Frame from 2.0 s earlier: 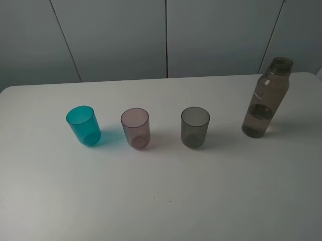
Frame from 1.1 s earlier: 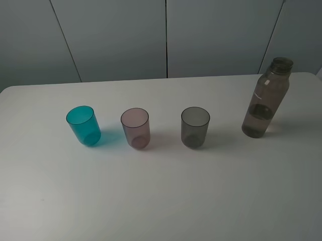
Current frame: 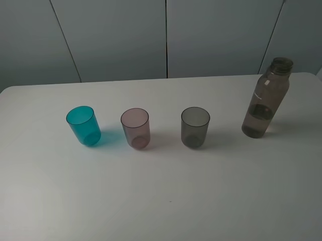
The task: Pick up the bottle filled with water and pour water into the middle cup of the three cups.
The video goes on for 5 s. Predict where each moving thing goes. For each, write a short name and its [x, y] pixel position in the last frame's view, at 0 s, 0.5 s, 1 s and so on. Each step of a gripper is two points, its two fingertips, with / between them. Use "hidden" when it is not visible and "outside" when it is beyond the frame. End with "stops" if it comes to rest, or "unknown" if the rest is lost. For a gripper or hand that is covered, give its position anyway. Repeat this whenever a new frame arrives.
black robot gripper: outside outside [310, 89]/[321, 88] [280, 106]/[307, 104] [257, 122]/[295, 118] [256, 130]/[295, 125] [254, 121]/[291, 118] [250, 116]/[288, 113] [247, 113]/[285, 111] [243, 111]/[282, 110] [241, 105]/[280, 104]

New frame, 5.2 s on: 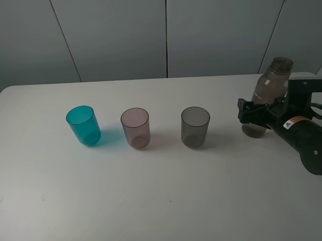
smoky translucent water bottle: [267, 99] [267, 99] [267, 99] [267, 99] [267, 98] [267, 97] [272, 70] [240, 41] [196, 38] [164, 45] [154, 50]
black robot gripper: [240, 101]/[280, 101] [240, 98]/[280, 98] [241, 97]/[280, 98] [240, 99]/[279, 99] [243, 99]/[277, 100] [247, 99]/[275, 100] [248, 75]/[279, 77] [220, 50]/[248, 47] [178, 49]/[203, 44] [149, 58]/[172, 47] [144, 66]/[161, 48]

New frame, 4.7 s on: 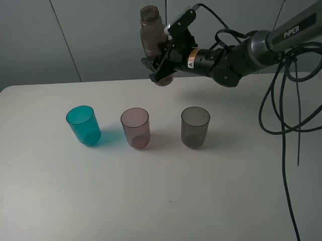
smoky translucent water bottle: [156, 46] [153, 51] [153, 58] [152, 67] [152, 75] [154, 76] [155, 74] stops
black robot gripper: [142, 61]/[164, 47] [145, 68]/[160, 48] [149, 74]/[158, 50] [152, 82]/[156, 56] [153, 89]/[154, 62] [156, 89]/[152, 61] [159, 86]/[152, 58] [160, 85]/[151, 57] [161, 84]/[149, 57] [161, 82]/[148, 57] [162, 81]/[147, 56]

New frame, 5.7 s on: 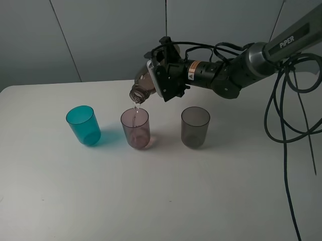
smoky translucent water bottle: [154, 72] [152, 70] [151, 68] [149, 66] [149, 64] [146, 61] [144, 61] [144, 56] [144, 45] [156, 33] [199, 26]
black robot gripper: [162, 78]/[145, 56] [161, 75]/[143, 54] [161, 71]/[140, 52] [161, 67]/[137, 50] [160, 63]/[136, 48] [158, 59]/[133, 46] [155, 58]/[129, 46] [151, 57]/[135, 44] [143, 57]/[147, 39] [146, 49]/[166, 32] [177, 34]/[204, 29]

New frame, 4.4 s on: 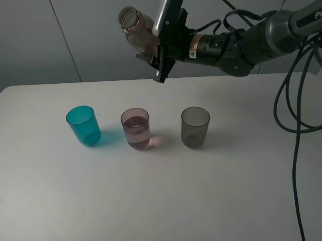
smoky translucent water bottle: [144, 37] [188, 22] [224, 42] [246, 53] [251, 62] [250, 68] [249, 74] [249, 76] stops
black robot gripper: [137, 56]/[155, 36] [168, 29]/[194, 23] [203, 53]/[229, 47] [224, 63]/[251, 59] [231, 69]/[257, 68] [231, 75]/[257, 73] [231, 81]/[257, 79] [231, 83]/[257, 81] [231, 89]/[264, 86] [245, 96]/[278, 94] outside

